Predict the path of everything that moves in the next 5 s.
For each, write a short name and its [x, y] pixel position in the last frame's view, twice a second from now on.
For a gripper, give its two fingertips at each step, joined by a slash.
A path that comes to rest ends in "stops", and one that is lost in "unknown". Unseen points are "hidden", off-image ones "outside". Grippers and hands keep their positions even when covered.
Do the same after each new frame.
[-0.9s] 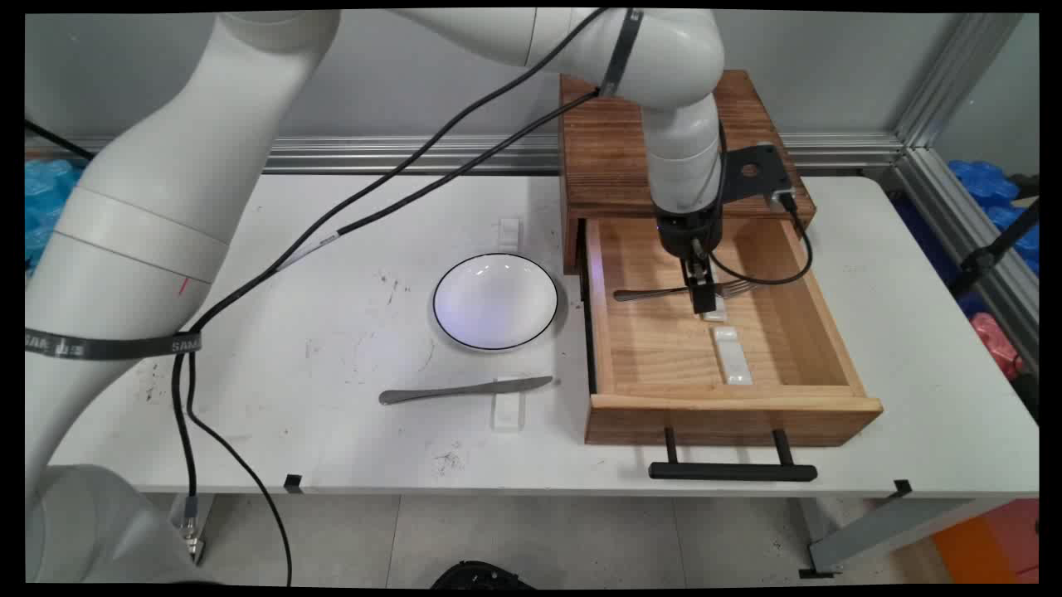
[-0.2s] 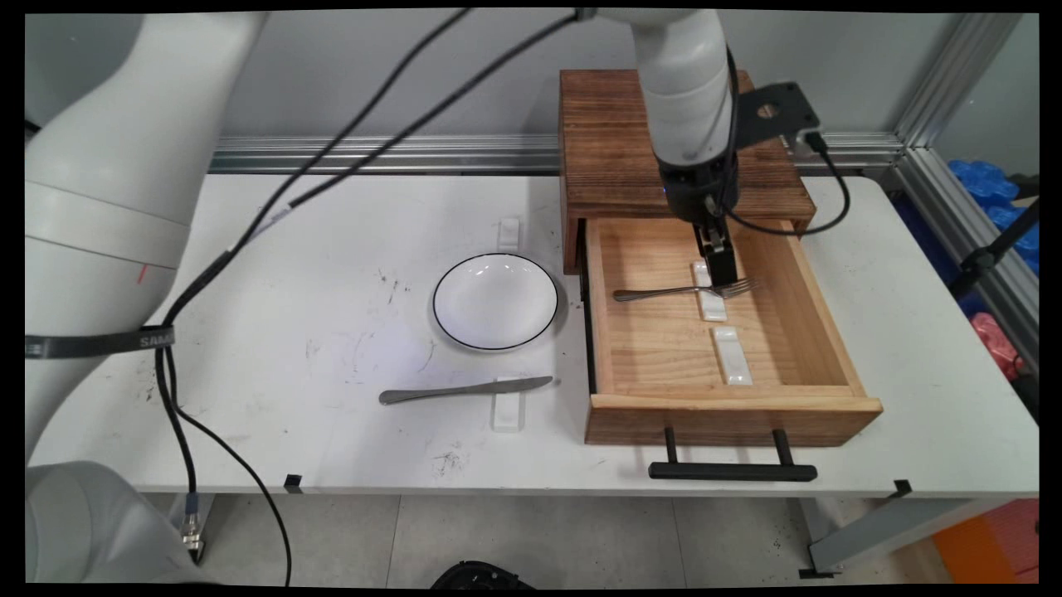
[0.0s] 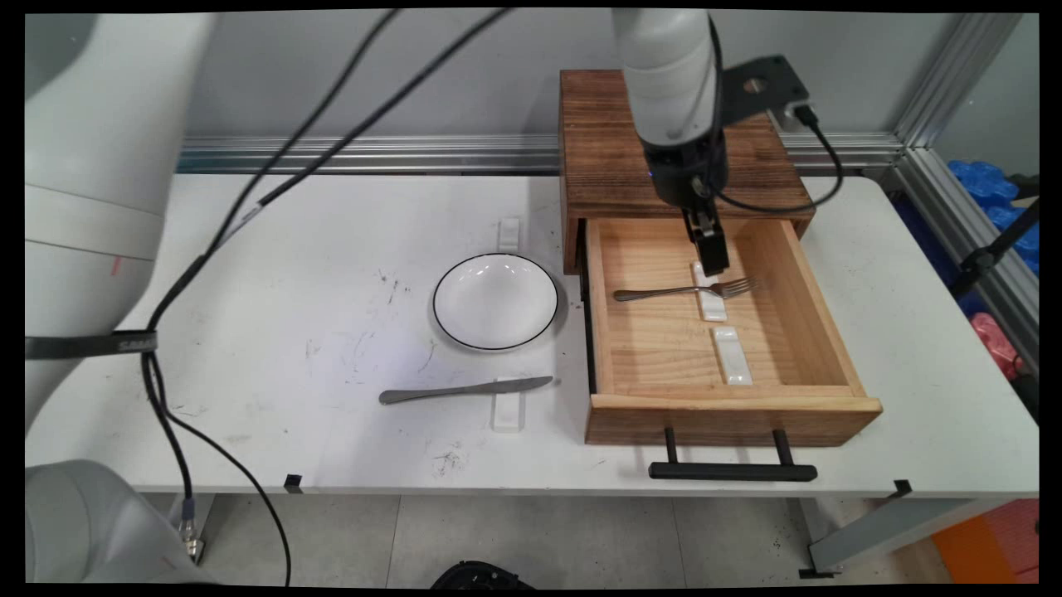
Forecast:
black robot gripper: [717, 272]/[707, 235] [650, 280]/[646, 242] [544, 305]/[548, 262] [484, 329]/[491, 275] [442, 356]/[451, 294] [436, 384]/[445, 320] [445, 407]/[451, 346] [453, 421]/[456, 366] [459, 414]/[461, 376] [464, 407]/[466, 385] [466, 404]/[468, 388]

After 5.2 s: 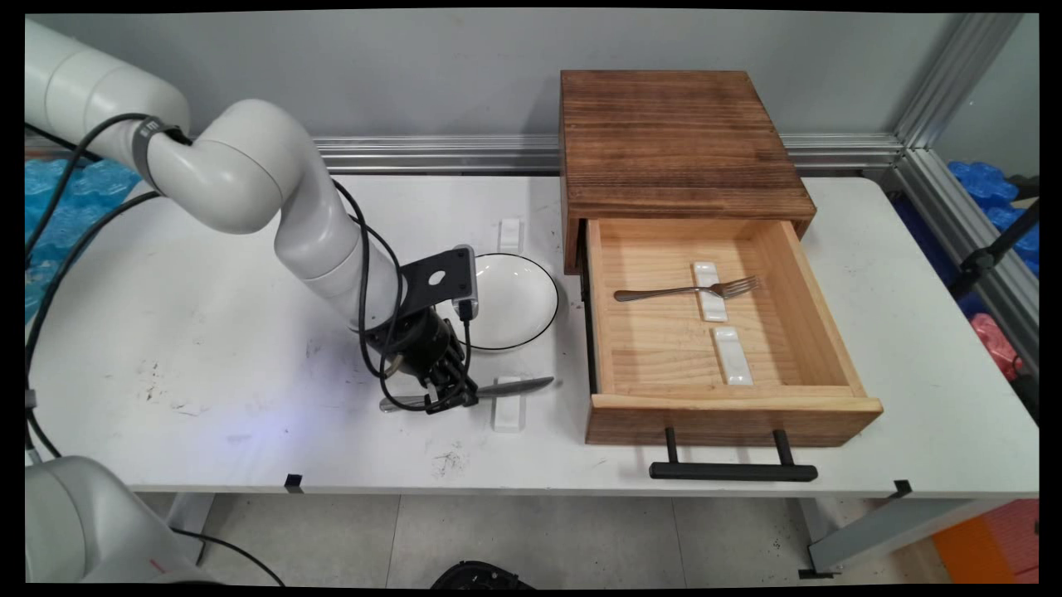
silver table knife: [468, 393] [455, 385] [456, 361] [458, 335] [533, 320] [614, 306] [688, 296] [718, 314] [719, 331] [714, 340] [709, 347]
black robot gripper: [466, 403]/[468, 388] [455, 394]/[457, 380] [456, 371]/[458, 356] [458, 347]/[460, 330] [536, 331]/[536, 315] [620, 315]/[618, 300] [697, 305]/[693, 290] [733, 325]/[728, 309] [736, 343]/[731, 327] [735, 357]/[730, 335] [734, 370]/[727, 339]

